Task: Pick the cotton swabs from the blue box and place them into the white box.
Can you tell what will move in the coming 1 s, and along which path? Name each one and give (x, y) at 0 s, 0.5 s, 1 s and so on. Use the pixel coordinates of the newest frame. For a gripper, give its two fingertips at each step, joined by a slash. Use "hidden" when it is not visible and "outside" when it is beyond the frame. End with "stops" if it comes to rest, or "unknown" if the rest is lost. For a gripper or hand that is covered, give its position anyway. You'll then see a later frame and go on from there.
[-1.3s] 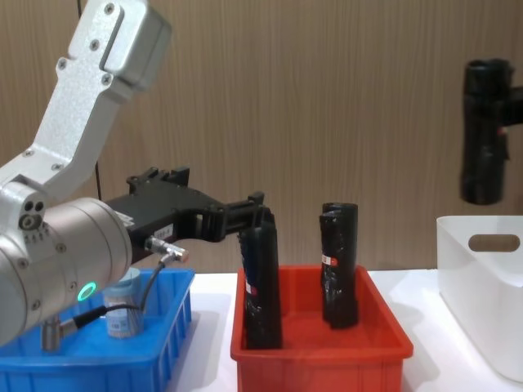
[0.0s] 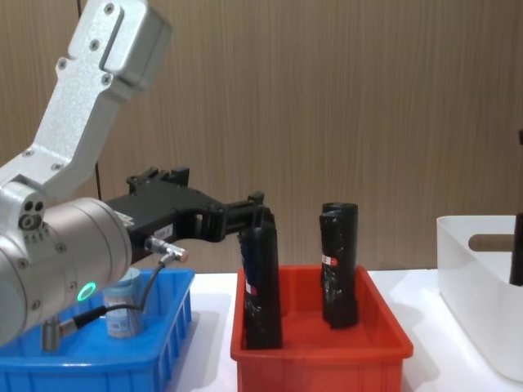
right gripper: outside (518, 142)/(521, 135) (510, 155)/(521, 145)

